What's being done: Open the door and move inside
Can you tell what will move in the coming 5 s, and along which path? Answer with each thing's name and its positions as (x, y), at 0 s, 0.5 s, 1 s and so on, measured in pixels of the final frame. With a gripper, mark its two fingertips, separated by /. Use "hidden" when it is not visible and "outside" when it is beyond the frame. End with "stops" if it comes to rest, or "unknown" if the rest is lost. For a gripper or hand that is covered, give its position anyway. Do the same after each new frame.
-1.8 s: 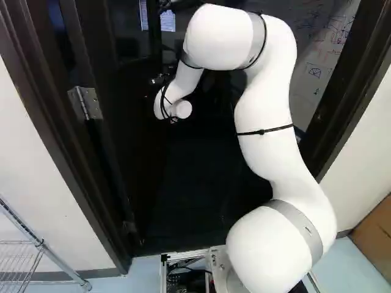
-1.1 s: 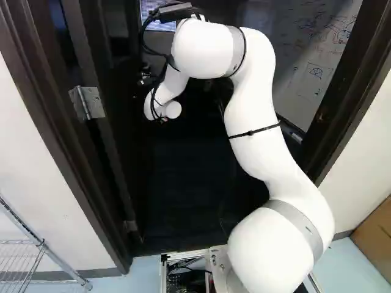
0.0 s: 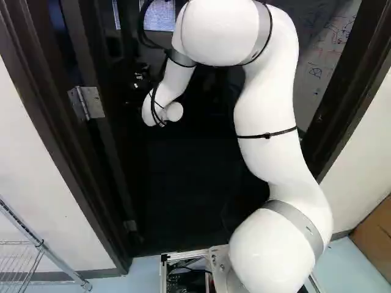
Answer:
dark wooden door: (115, 106) (112, 107) (104, 109) (100, 111) stops
robot's right gripper: (125, 103)/(146, 95) (122, 104)/(144, 95) (114, 103)/(136, 95) (112, 103)/(133, 95) (126, 100)/(149, 95) (136, 101)/(159, 97) (142, 104)/(165, 100) (147, 107)/(171, 102) (153, 110)/(178, 105) (159, 113)/(185, 107) (160, 113)/(186, 108)

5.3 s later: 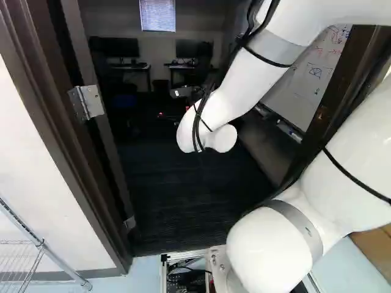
dark wooden door: (98, 112) (89, 115) (79, 117) (75, 119) (65, 124) (52, 131) (43, 162) (35, 192) (29, 222) (27, 234) (23, 247)

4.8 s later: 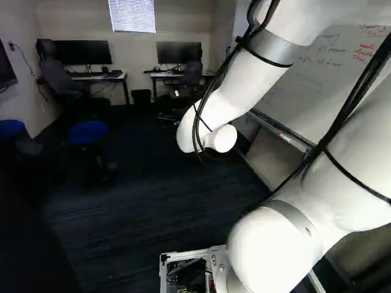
dark wooden door: (24, 241) (21, 256) (17, 272) (6, 285) hidden hidden hidden hidden hidden hidden hidden

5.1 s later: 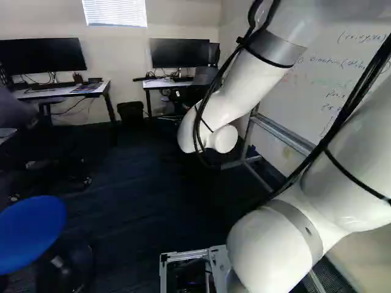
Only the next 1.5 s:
robot's right gripper: (161, 113)/(187, 108) (171, 117)/(196, 112) (187, 124)/(213, 121) (199, 131)/(225, 129)

